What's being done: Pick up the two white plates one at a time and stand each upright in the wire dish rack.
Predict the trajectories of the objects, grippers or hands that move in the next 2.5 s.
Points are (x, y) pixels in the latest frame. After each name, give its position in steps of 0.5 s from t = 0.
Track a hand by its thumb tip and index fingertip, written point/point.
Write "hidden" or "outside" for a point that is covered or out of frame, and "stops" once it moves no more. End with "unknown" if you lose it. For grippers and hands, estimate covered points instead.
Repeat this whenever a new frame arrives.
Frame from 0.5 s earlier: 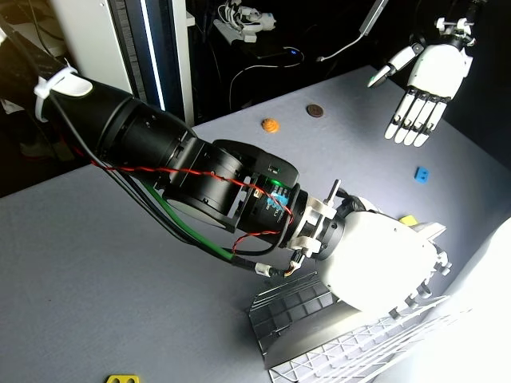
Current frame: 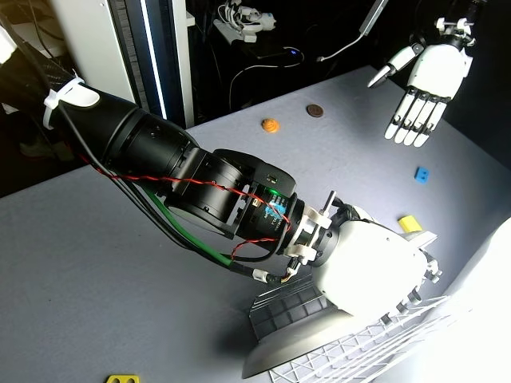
left robot hand: (433, 236)/(428, 280) (437, 241)/(437, 278) (439, 243)/(449, 277) (430, 236)/(471, 276) (405, 238)/(476, 258) (363, 215)/(439, 226)

